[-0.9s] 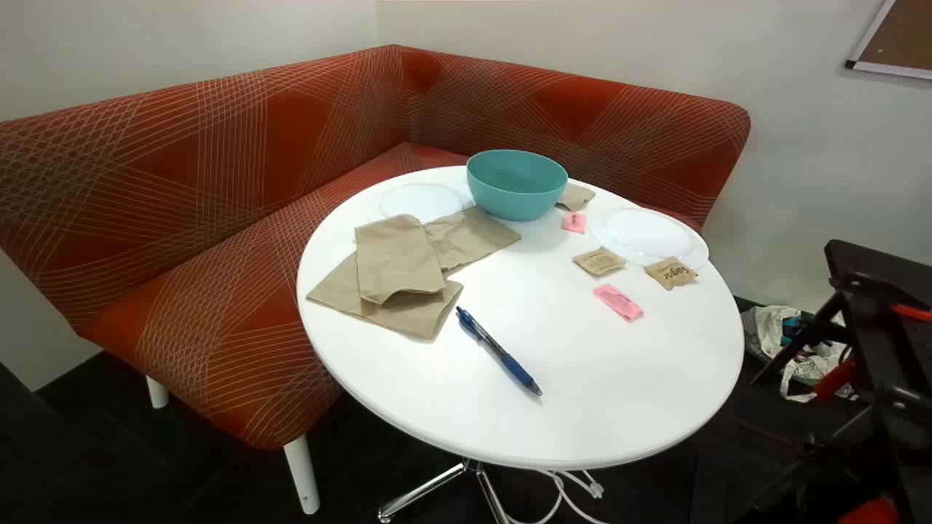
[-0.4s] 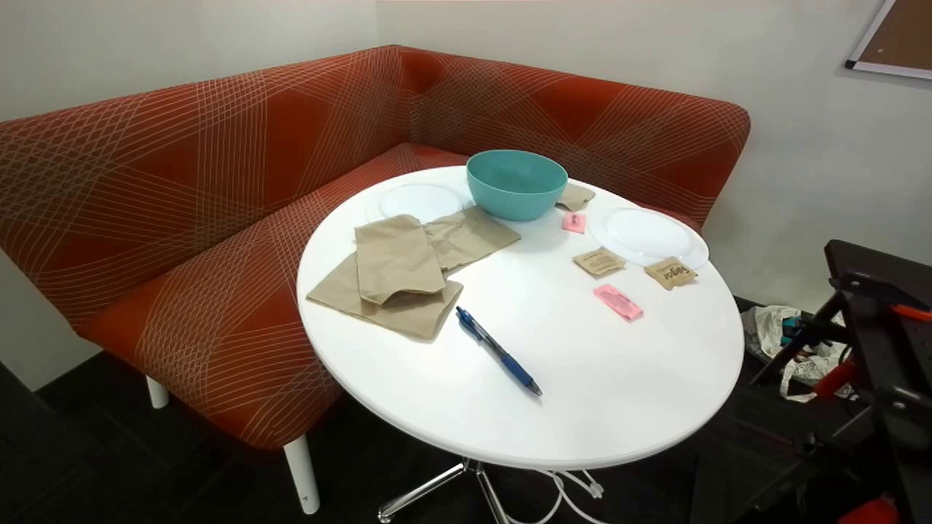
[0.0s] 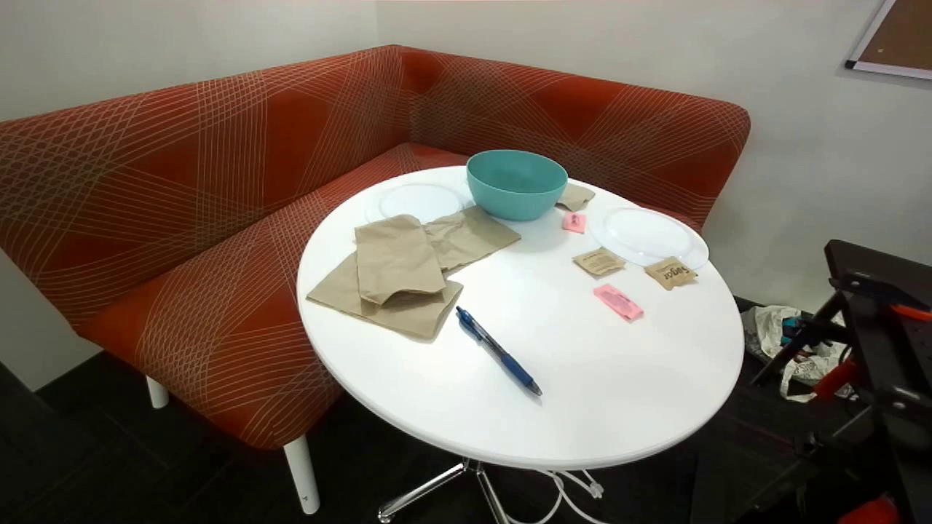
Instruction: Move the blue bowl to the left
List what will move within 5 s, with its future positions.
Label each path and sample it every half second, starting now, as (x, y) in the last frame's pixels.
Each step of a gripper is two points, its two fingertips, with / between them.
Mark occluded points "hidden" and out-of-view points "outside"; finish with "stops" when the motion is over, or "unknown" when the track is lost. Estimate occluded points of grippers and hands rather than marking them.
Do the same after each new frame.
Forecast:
gripper: outside outside outside (617, 68)/(633, 90) (587, 130)/(601, 161) (579, 154)/(592, 187) (576, 157)/(590, 190) (551, 164)/(565, 197) (535, 176)/(549, 210) (529, 187)/(543, 220) (533, 201)/(539, 215)

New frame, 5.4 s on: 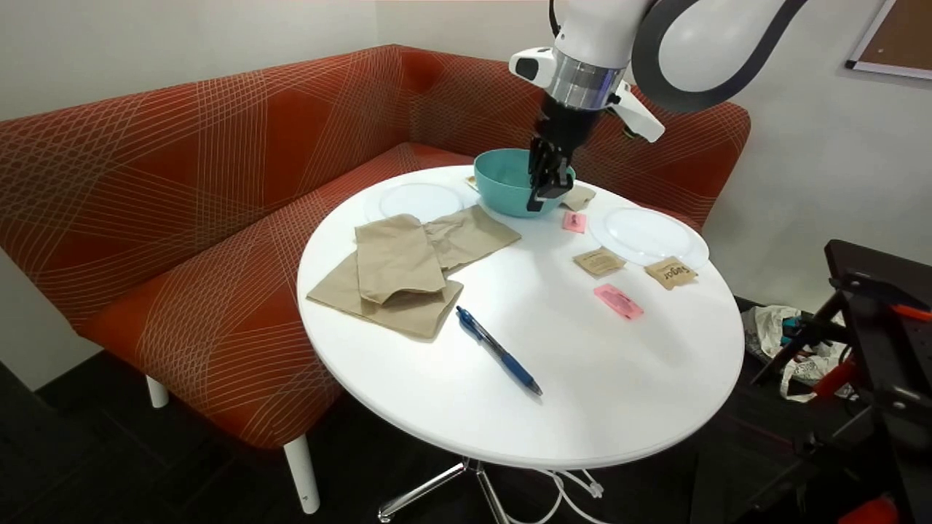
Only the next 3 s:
teal blue bowl: (523, 183) (519, 177) (507, 180) (516, 223) (532, 241) (549, 258) (561, 271)
gripper: (533, 206)/(534, 208) (526, 202)/(526, 204) (515, 212)/(516, 214) (533, 258)/(535, 262) (566, 300)/(568, 304) (579, 302)/(585, 312) (576, 265)/(601, 310)

